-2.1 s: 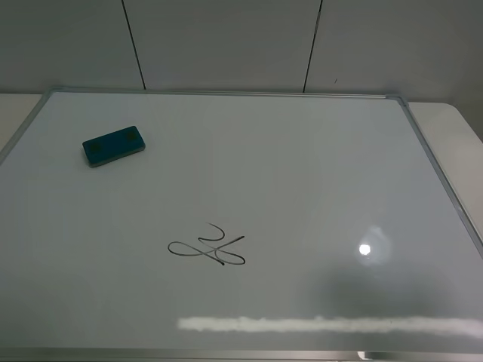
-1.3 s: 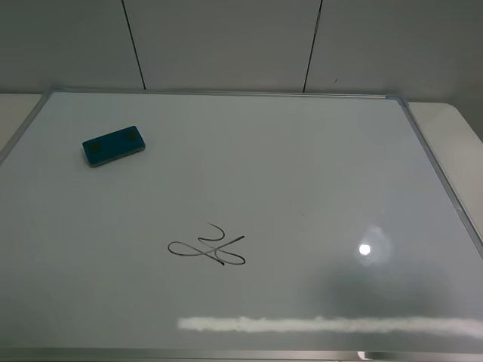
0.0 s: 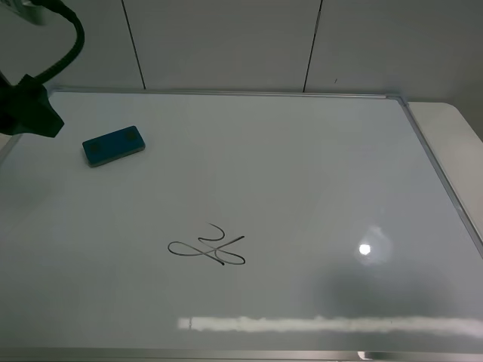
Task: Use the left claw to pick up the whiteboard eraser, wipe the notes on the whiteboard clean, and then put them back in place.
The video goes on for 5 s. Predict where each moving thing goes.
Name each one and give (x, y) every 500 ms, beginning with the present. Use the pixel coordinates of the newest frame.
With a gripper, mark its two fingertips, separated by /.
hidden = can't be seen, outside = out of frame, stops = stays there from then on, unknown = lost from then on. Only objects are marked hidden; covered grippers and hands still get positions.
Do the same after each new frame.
black robot gripper: (59, 130)/(42, 92) (67, 136)/(60, 106) (81, 129)/(80, 107) (89, 127)/(90, 107) (94, 137)/(90, 115) (101, 145)/(96, 121) (103, 155)/(99, 131) (106, 160)/(99, 136) (108, 166)/(98, 141) (108, 163)/(99, 138) (107, 155)/(101, 132)

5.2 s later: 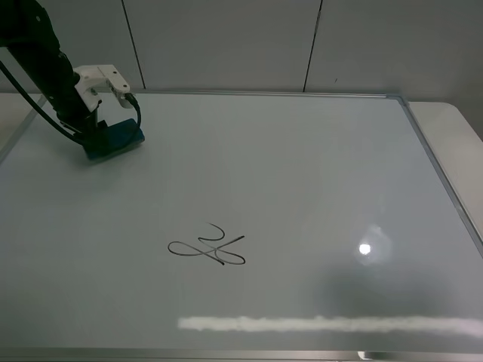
blue whiteboard eraser: (113, 140) (108, 121) (100, 182) (139, 244) (180, 261) (221, 267) (236, 264) (212, 249) (187, 234) (197, 245) (200, 248)
black robot gripper: (107, 152)/(102, 129) (109, 132)/(97, 110) (107, 194)/(85, 176) (140, 274)/(121, 241) (177, 299)/(163, 259) (215, 310)/(207, 264) (230, 308)/(223, 262) (207, 288)/(198, 247) (185, 268)/(172, 232) (195, 284)/(180, 244) (200, 288)/(184, 247)

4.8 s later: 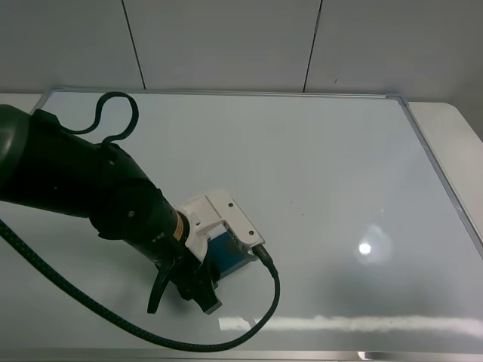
blue whiteboard eraser: (217, 262) (176, 227) (115, 195) (62, 183) (46, 191) (56, 197) (66, 203) stops
black robot gripper: (214, 308)/(198, 262) (180, 259)/(163, 224) (131, 213)/(105, 191) (88, 190)/(51, 177) (75, 193)/(35, 183) (84, 199)/(45, 188) (92, 204)/(54, 194) (94, 208)/(64, 182) (69, 168)/(64, 148) (17, 107)/(13, 94) outside

